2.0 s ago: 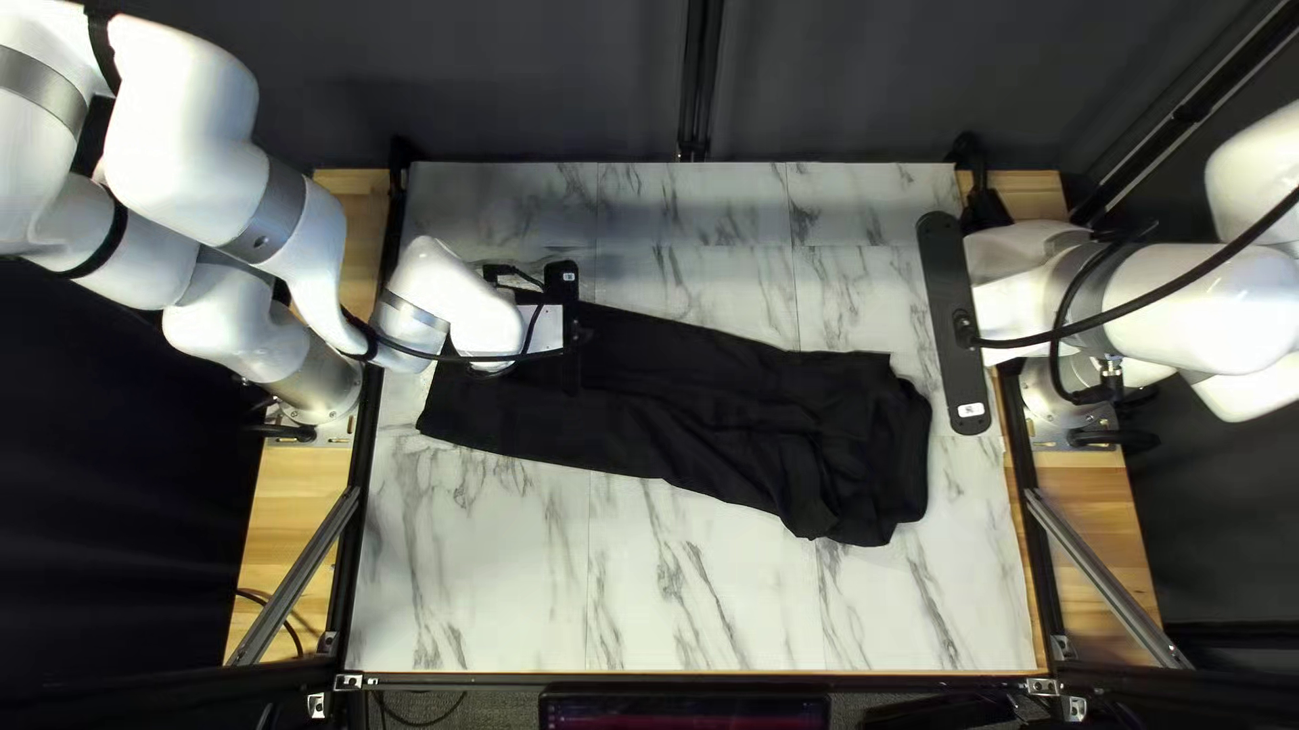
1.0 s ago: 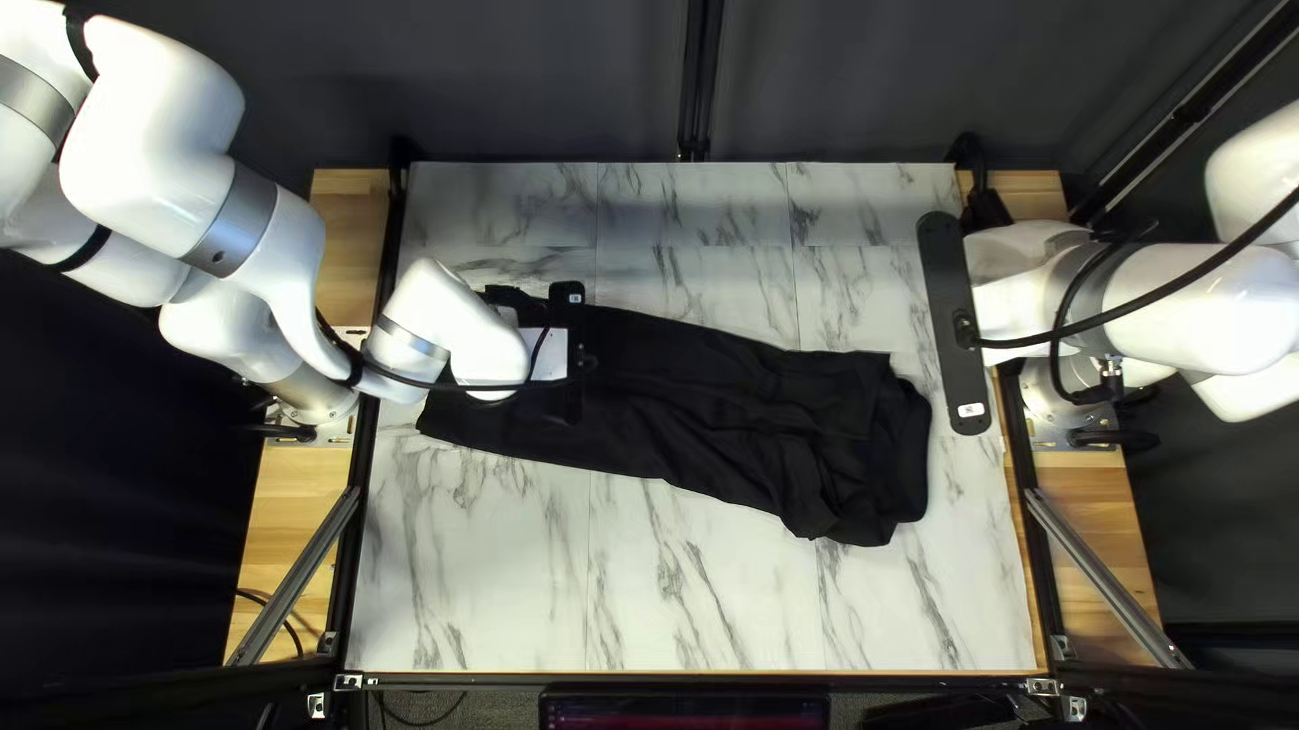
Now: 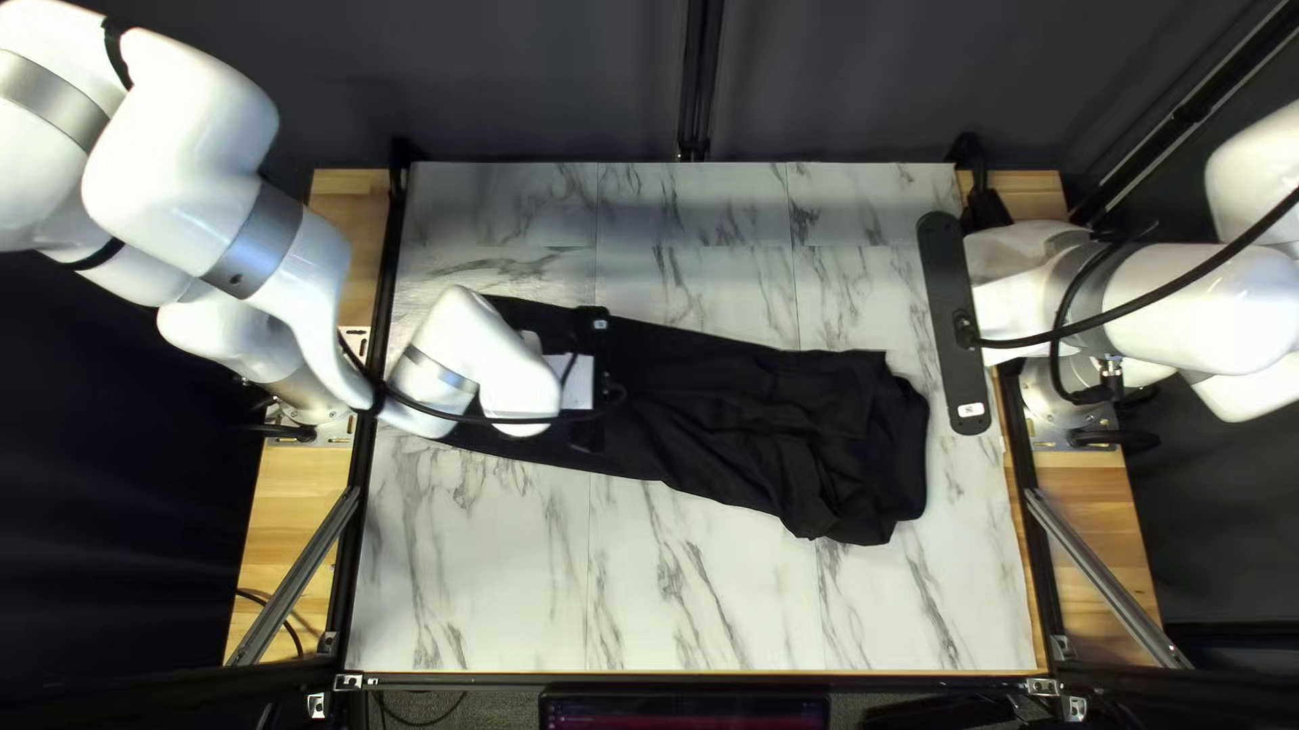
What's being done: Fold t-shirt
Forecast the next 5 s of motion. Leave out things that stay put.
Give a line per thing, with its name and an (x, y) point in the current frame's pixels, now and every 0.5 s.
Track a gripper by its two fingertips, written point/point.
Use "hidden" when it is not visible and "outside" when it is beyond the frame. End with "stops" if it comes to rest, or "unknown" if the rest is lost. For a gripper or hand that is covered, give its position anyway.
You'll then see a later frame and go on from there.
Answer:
left gripper: (522, 444)/(581, 448) (574, 427)/(635, 433) (591, 420)/(652, 426) (594, 435)/(655, 442) (596, 444)/(657, 452) (594, 434)/(655, 442) (590, 431)/(651, 438) (585, 427)/(648, 434) (586, 427)/(649, 433) (591, 424)/(654, 430) (599, 415)/(662, 422)

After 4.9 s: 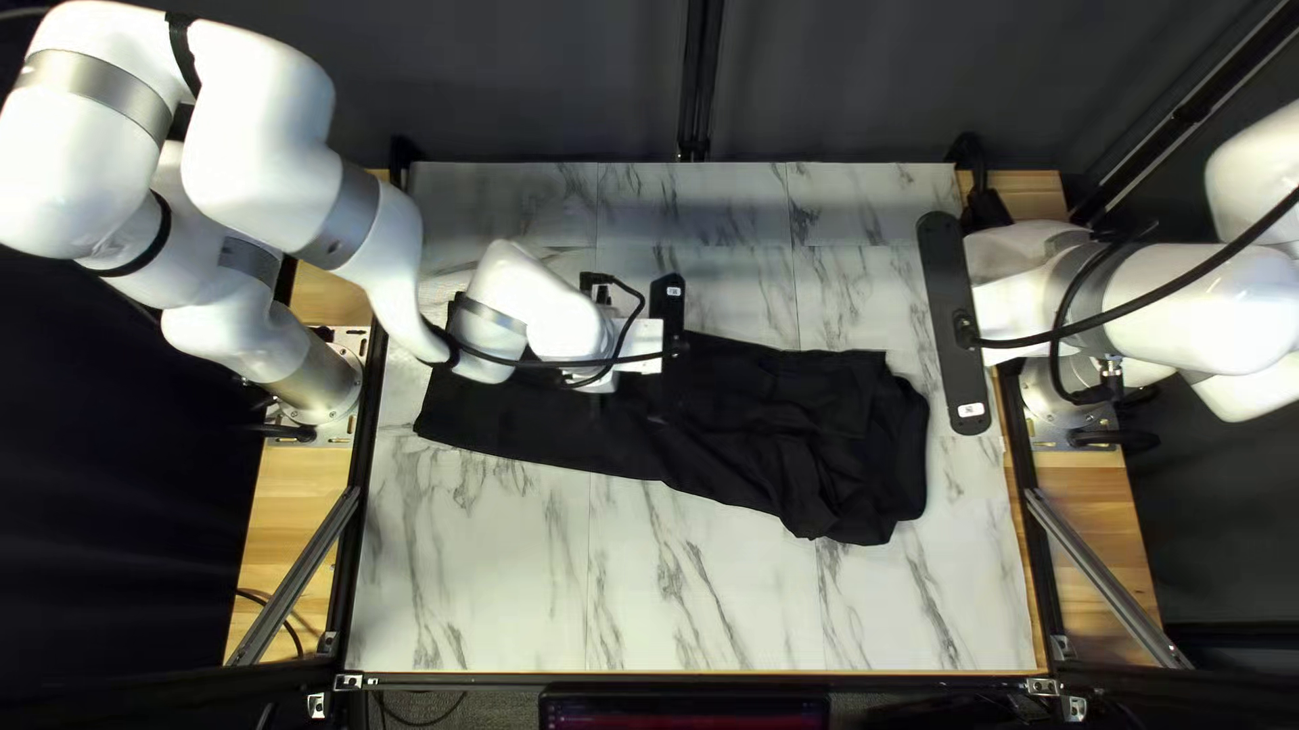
left gripper: (593, 414)/(656, 420) (618, 420)/(681, 428) (629, 424)/(692, 434) (638, 424)/(699, 434) (646, 424)/(705, 434) (651, 429)/(710, 439) (647, 448)/(708, 456) (646, 450)/(707, 458) (642, 457)/(705, 465) (607, 424)/(676, 430) (499, 373)/(575, 376)

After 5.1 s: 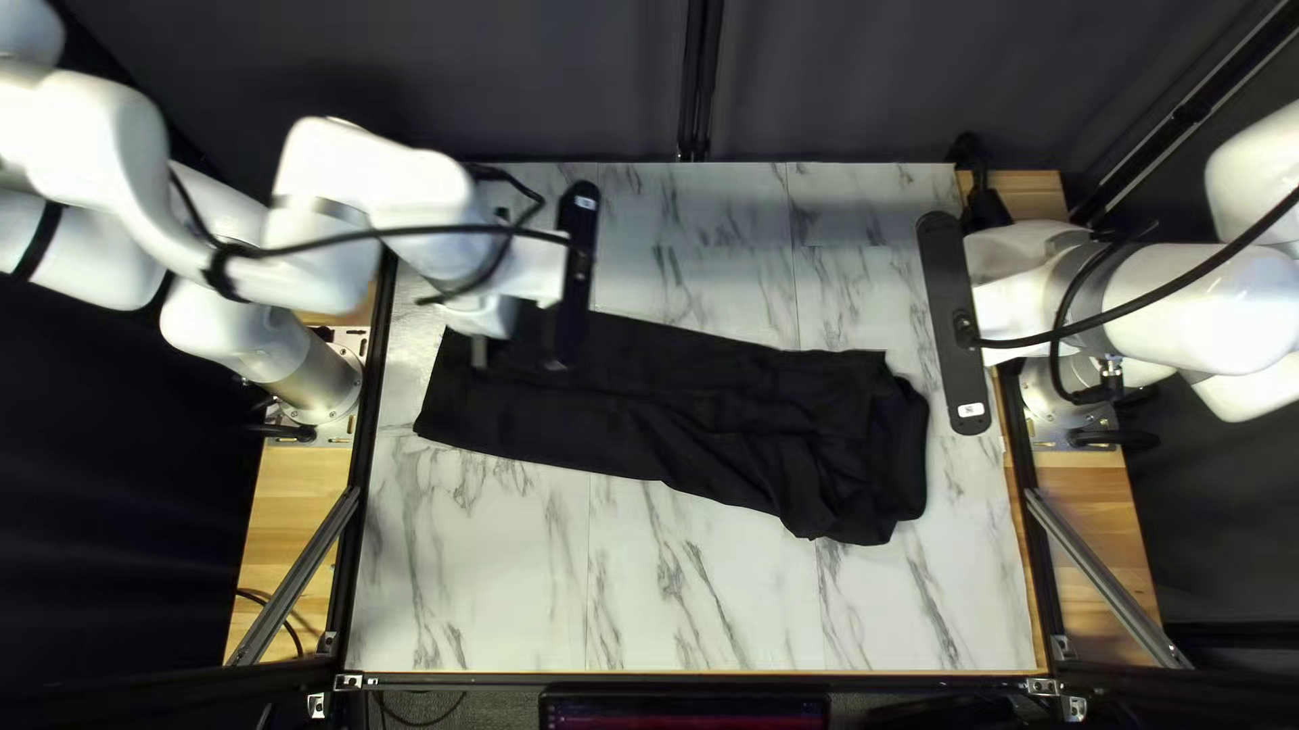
left gripper: (479, 365)/(556, 367) (455, 360)/(531, 358) (420, 350)/(492, 344) (410, 347)/(481, 341) stops
right gripper: (986, 357)/(974, 288) (986, 357)/(974, 288) (986, 357)/(974, 288) (986, 357)/(974, 288) (986, 357)/(974, 288) (941, 383)/(931, 313) (882, 420)/(876, 347) (840, 472)/(845, 401) (829, 514)/(852, 447) (817, 509)/(842, 449) (802, 485)/(830, 433)

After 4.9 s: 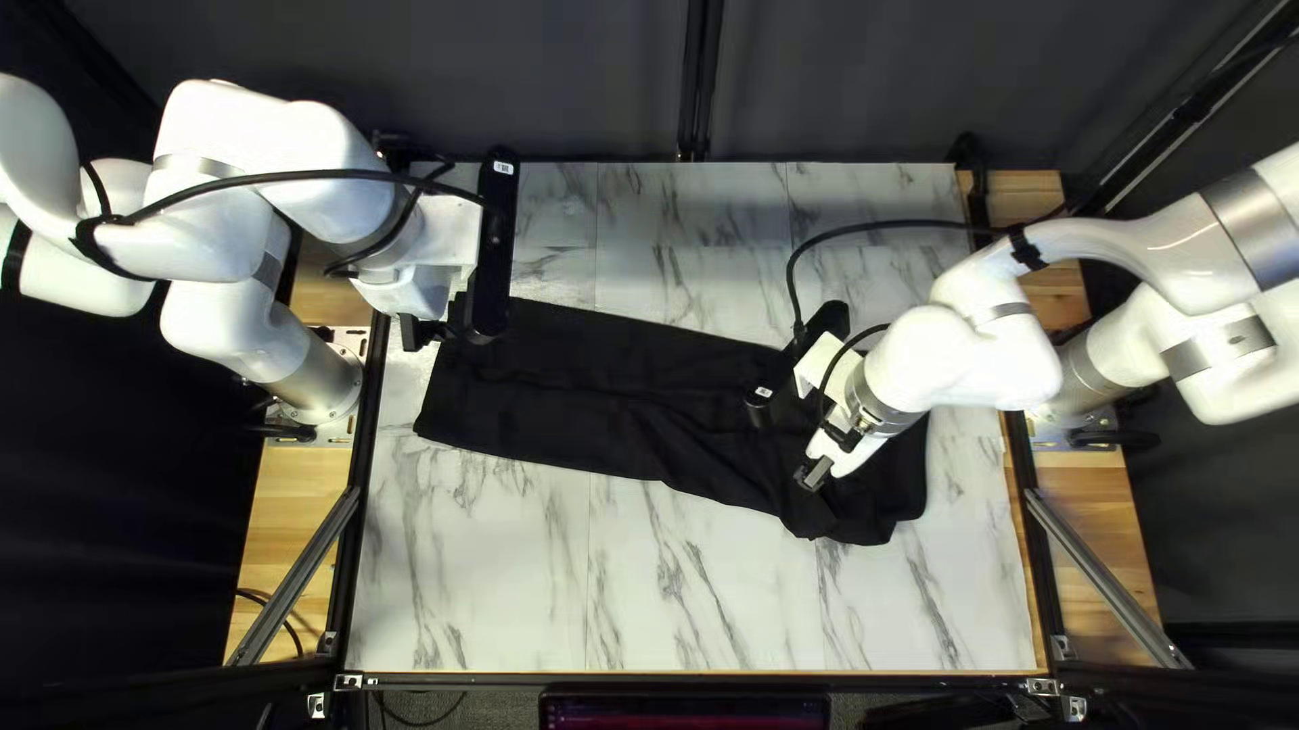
right gripper: (804, 487)/(832, 434) (791, 475)/(817, 427) (788, 467)/(810, 425) (796, 463)/(809, 441) (800, 440)/(807, 432) (806, 412)/(812, 404) (807, 402)/(811, 392) (808, 391)/(810, 381) (820, 411)/(825, 367) (813, 461)/(833, 406) (831, 467)/(855, 416)

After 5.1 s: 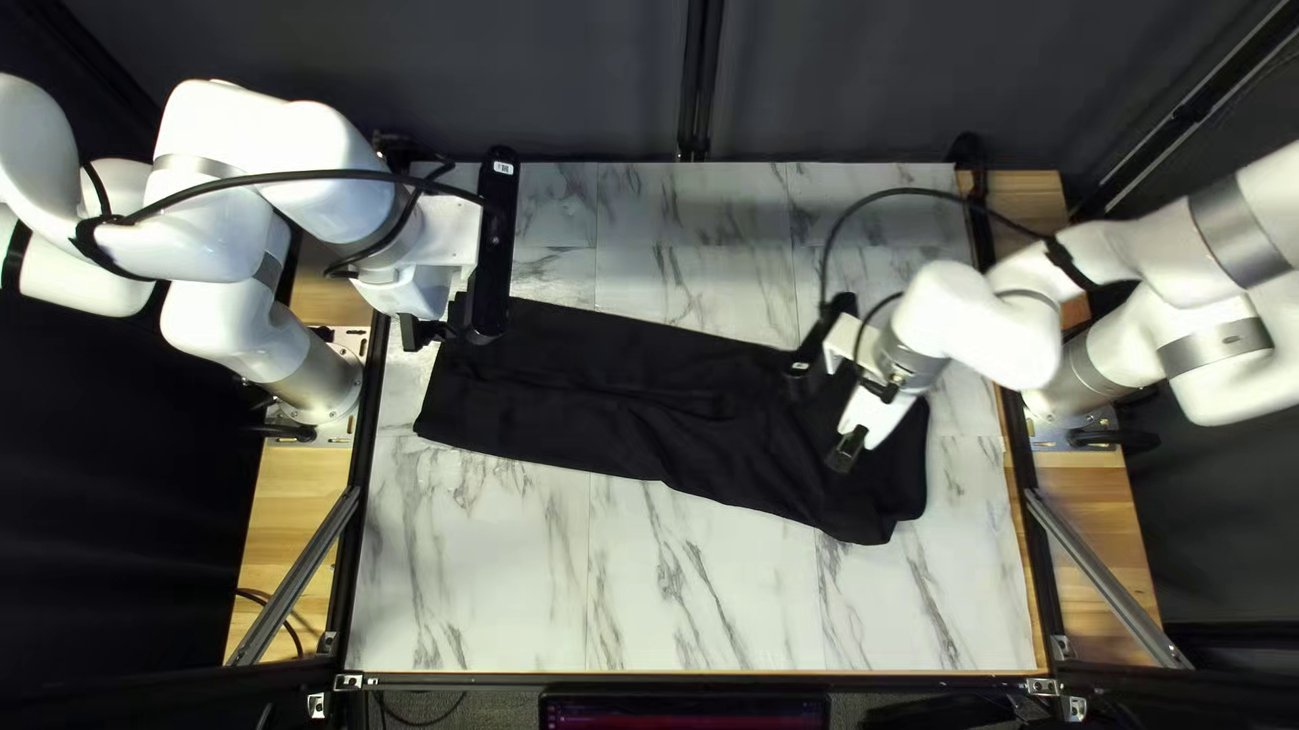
right gripper: (834, 468)/(859, 418) (834, 486)/(864, 439) (832, 492)/(863, 448) (847, 466)/(855, 456) (857, 431)/(863, 423) (860, 408)/(865, 400) (868, 399)/(872, 391) (878, 372)/(882, 364) (883, 372)/(888, 354) (871, 402)/(880, 351) (837, 465)/(843, 404)

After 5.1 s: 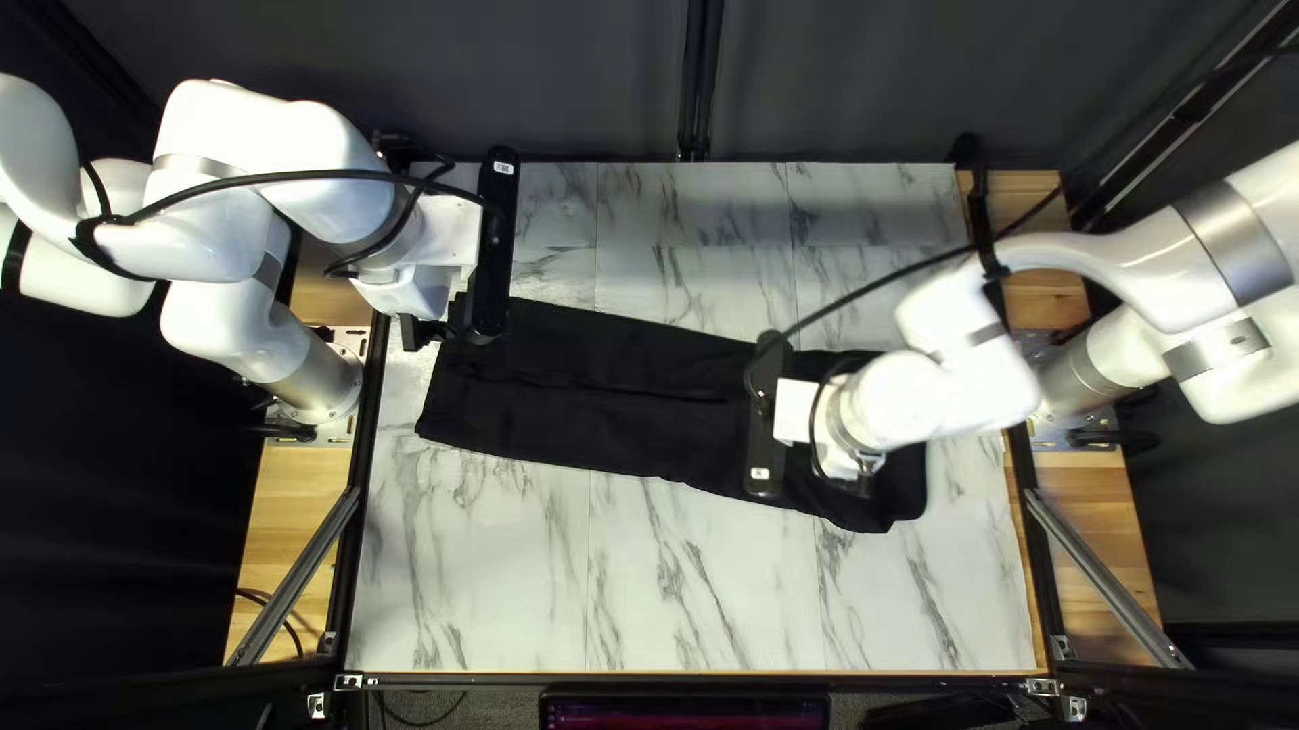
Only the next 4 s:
right gripper: (828, 483)/(832, 420) (832, 526)/(824, 465) (841, 485)/(834, 422) (837, 462)/(837, 402) (825, 452)/(834, 396) (812, 446)/(829, 394) (791, 458)/(814, 407) (749, 472)/(776, 424) (721, 498)/(751, 453)

